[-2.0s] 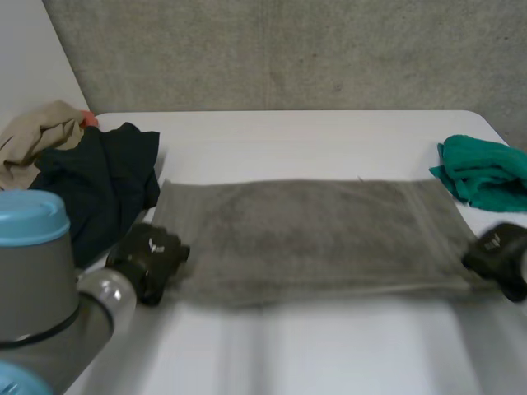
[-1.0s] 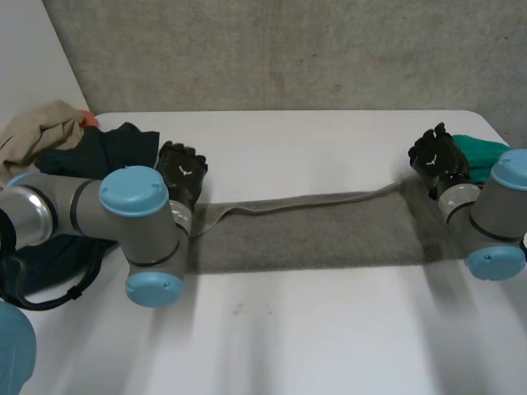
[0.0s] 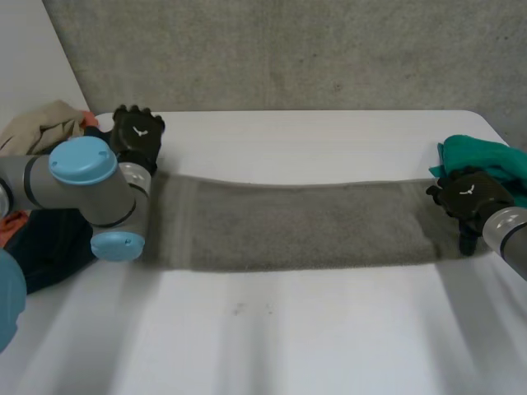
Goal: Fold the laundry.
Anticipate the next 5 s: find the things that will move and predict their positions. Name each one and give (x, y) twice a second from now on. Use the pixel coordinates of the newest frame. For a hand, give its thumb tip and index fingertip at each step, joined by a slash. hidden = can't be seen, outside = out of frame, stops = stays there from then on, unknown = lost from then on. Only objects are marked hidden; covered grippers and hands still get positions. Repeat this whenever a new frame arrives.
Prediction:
gray towel: (313, 225) (319, 228) (375, 239) (351, 240) (327, 241) (301, 236) (289, 238) (287, 245) (287, 245) (284, 245) (283, 233)
left robot hand: (150, 170)/(161, 122) (175, 212)/(191, 151) (162, 199)/(178, 125) (198, 209)/(216, 136) (233, 218)/(255, 146) (215, 221)/(238, 145) (216, 237)/(234, 163) (252, 267)/(263, 200) (242, 218)/(263, 142) (249, 222)/(277, 137) (252, 228)/(280, 144)
right robot hand: (467, 252)/(430, 191) (489, 258)/(455, 202) outside outside (408, 272)/(384, 237) (319, 264)/(299, 236) (286, 261)/(266, 222) (331, 263)/(305, 201) (343, 246)/(309, 177) (308, 295)/(270, 231) (305, 268)/(277, 224)

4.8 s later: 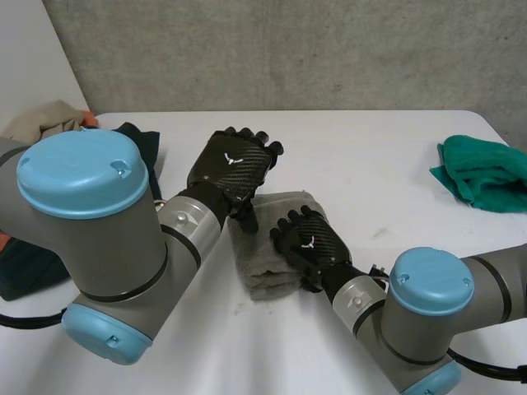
gray towel: (280, 244) (287, 216) (369, 172) (451, 129) (516, 100) (508, 125) (501, 150) (498, 160) stops
dark navy shorts: (84, 206) (84, 206) (84, 206) (84, 206) (84, 206) (84, 206) (84, 206) (114, 203) (188, 196) (255, 211) (289, 225)
left robot hand: (251, 230)/(278, 147) (254, 225)/(282, 138) (262, 222)/(292, 134) (270, 219)/(303, 131) (272, 210)/(305, 119) (250, 175)/(275, 76) (228, 141)/(244, 34) (171, 119)/(177, 32) (222, 143)/(234, 89) (232, 207)/(252, 147) (223, 267)/(246, 203)
right robot hand: (303, 284)/(273, 235) (308, 244)/(283, 207) outside outside outside outside outside (495, 118)/(493, 50) (440, 199)/(417, 124) (418, 234)/(386, 155) (411, 243)/(383, 166)

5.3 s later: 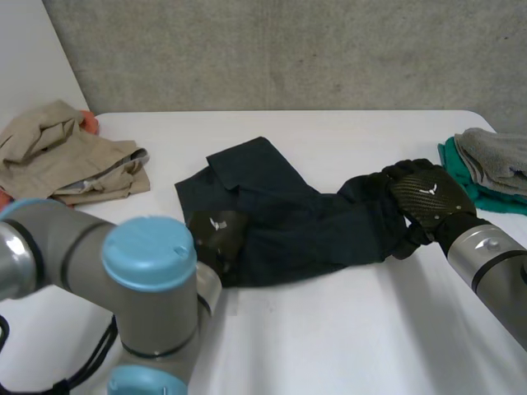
dark navy shorts: (284, 221) (124, 136) (268, 263) (268, 263) (272, 251) (276, 239) (308, 257) (336, 270) (342, 253) (318, 213) (279, 211)
left robot hand: (226, 276)/(245, 235) (224, 33)/(231, 4) (375, 240)/(415, 150) (171, 313)/(189, 226) (173, 222)/(185, 165) (175, 132)/(181, 103) (218, 271)/(231, 224) (264, 378)/(282, 321) (287, 332)/(304, 294) (216, 200)/(224, 176) (182, 151)/(190, 133)
right robot hand: (398, 254)/(379, 179) (405, 244)/(380, 165) (422, 234)/(399, 156) (403, 288)/(345, 216) (403, 220)/(363, 168) (403, 152)/(380, 119) (415, 159)/(395, 130) (424, 167)/(406, 141) (426, 163)/(409, 137) (435, 115)/(419, 87) (386, 112)/(372, 88)

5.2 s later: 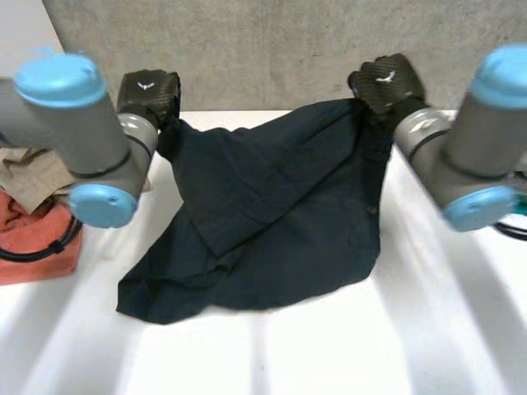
dark navy shorts: (263, 210) (247, 224) (247, 224) (248, 221) (253, 203) (280, 211) (299, 122) (300, 87) (298, 142) (296, 197) (298, 204)
left robot hand: (169, 132)/(176, 115) (157, 152)/(152, 76) (147, 346)/(171, 284) (147, 313)/(164, 270) (127, 241)/(142, 207) (152, 179)/(167, 151) (180, 90)/(191, 63) (186, 77)/(195, 50) (195, 139)/(205, 114) (204, 202)/(214, 177) (203, 191)/(212, 168)
right robot hand: (366, 111)/(352, 89) (363, 154)/(340, 81) (343, 272)/(323, 230) (348, 260)/(330, 223) (378, 212)/(357, 178) (403, 168)/(380, 141) (411, 88)/(396, 61) (406, 95)/(396, 60) (393, 184)/(383, 139) (380, 274)/(371, 219) (384, 228)/(372, 186)

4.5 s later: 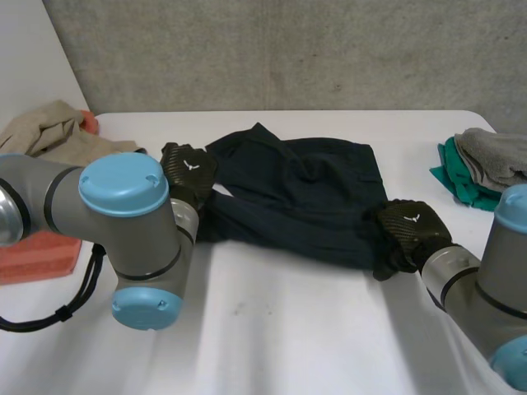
dark navy shorts: (296, 197) (298, 204) (300, 210) (296, 201) (288, 181) (288, 216) (288, 252) (287, 272) (283, 270) (280, 267) (286, 274)
left robot hand: (204, 202)/(214, 177) (203, 191)/(212, 168) (202, 181)/(211, 160) (208, 203)/(217, 180) (219, 245)/(228, 221) (231, 230)/(244, 206) (244, 215)/(260, 191) (238, 221)/(258, 191) (207, 258)/(229, 210) (186, 309)/(209, 254) (206, 393)/(221, 369)
right robot hand: (380, 274)/(371, 219) (384, 228)/(372, 186) (389, 183)/(374, 153) (385, 182)/(368, 155) (375, 210)/(357, 181) (386, 245)/(367, 214) (397, 279)/(378, 247) (403, 300)/(383, 266) (402, 298)/(382, 264) (400, 294)/(380, 260) (406, 302)/(386, 267)

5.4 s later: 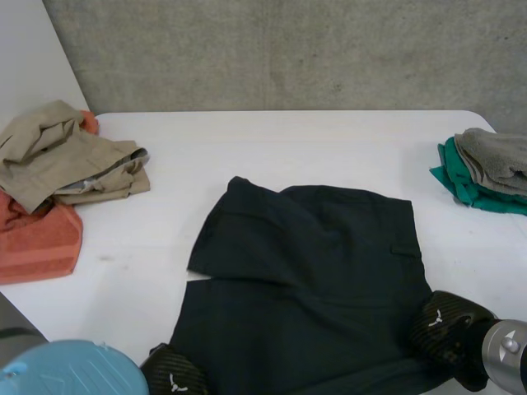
dark navy shorts: (309, 300) (312, 243) (316, 229) (316, 233) (313, 238) (291, 240) (286, 240) (287, 244) (286, 245) (283, 243) (280, 237)
left robot hand: (202, 393)/(207, 380) (226, 233)/(231, 211) (238, 171)/(247, 115) (224, 208)/(238, 131) (219, 240)/(234, 157) (187, 219)/(196, 131) (248, 219)/(267, 151) (247, 245)/(260, 204) (257, 251)/(287, 189) (270, 251)/(318, 164) (268, 251)/(317, 161)
right robot hand: (436, 364)/(413, 333) (401, 238)/(384, 211) (406, 190)/(383, 137) (413, 224)/(389, 184) (408, 212)/(388, 178) (289, 243)/(243, 189) (316, 239)/(286, 171) (337, 250)/(312, 189) (325, 280)/(295, 218) (311, 295)/(280, 238) (306, 276)/(282, 237)

